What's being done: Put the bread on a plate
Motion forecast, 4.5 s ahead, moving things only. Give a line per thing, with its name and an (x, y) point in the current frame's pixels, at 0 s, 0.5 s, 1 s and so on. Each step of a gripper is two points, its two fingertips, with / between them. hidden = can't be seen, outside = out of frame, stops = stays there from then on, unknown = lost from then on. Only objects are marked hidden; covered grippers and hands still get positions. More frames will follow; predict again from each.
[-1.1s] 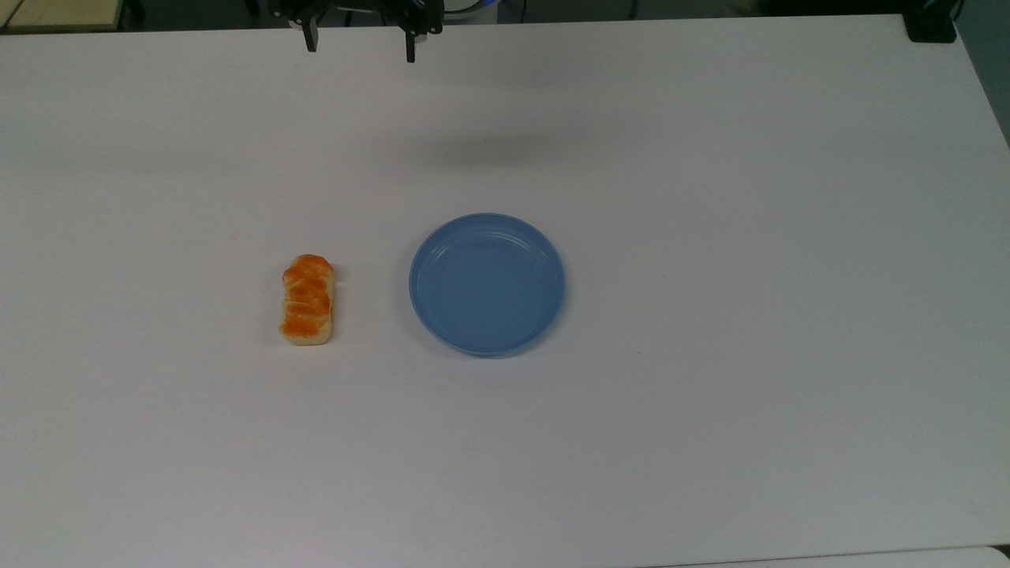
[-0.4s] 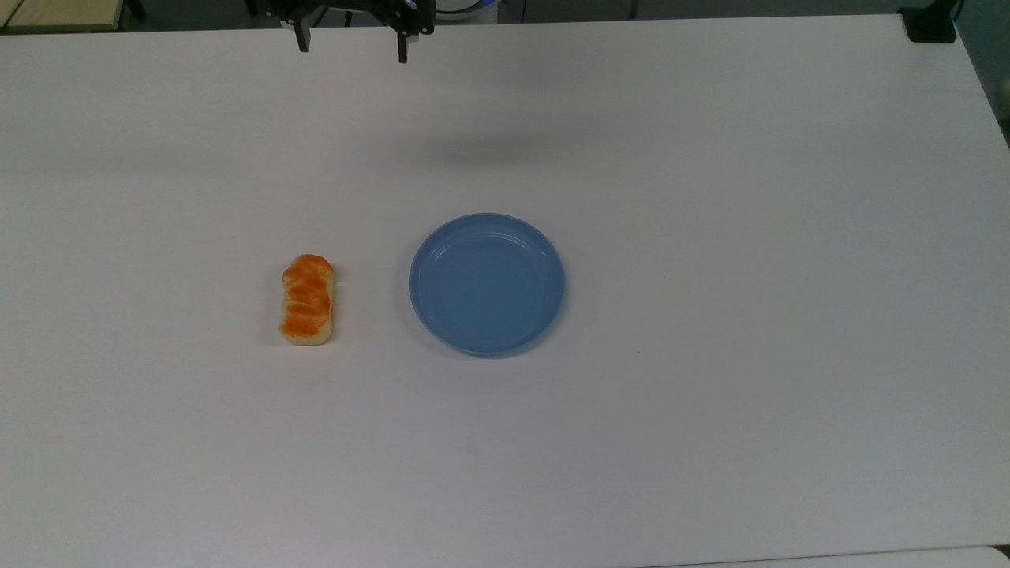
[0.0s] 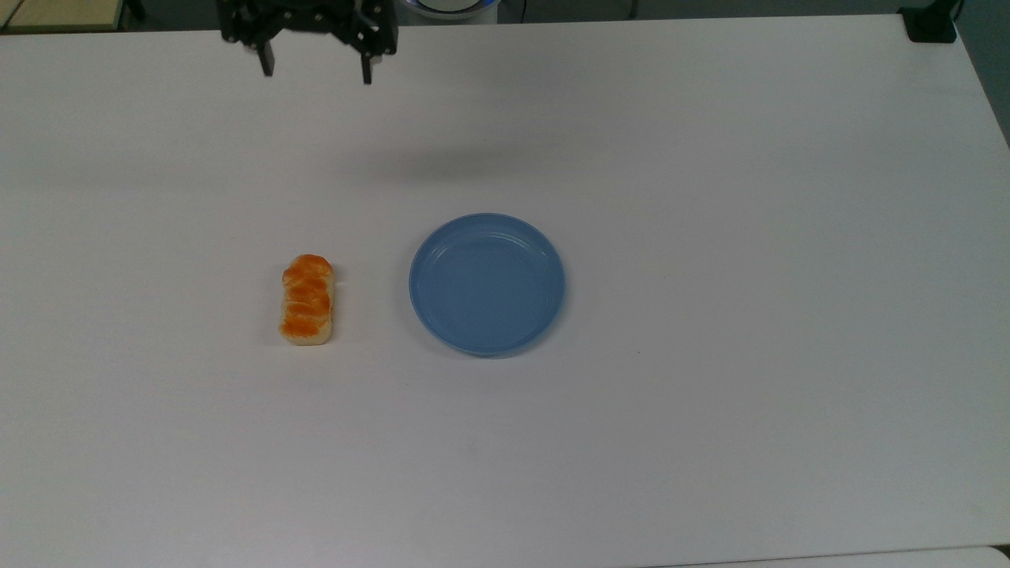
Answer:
golden bread roll: (308, 300) (308, 300) (308, 300) (306, 301) (307, 304) (328, 307) (415, 282) (483, 280) (502, 285) (503, 286)
gripper: (277, 68)/(366, 74) (253, 172)/(335, 179) (243, 243)/(317, 250) (258, 286)/(328, 291) (272, 299)/(334, 302) (303, 312)/(337, 315) (400, 284)/(434, 284) (466, 279)/(501, 281) (473, 287)/(526, 289) (437, 230)/(511, 233)

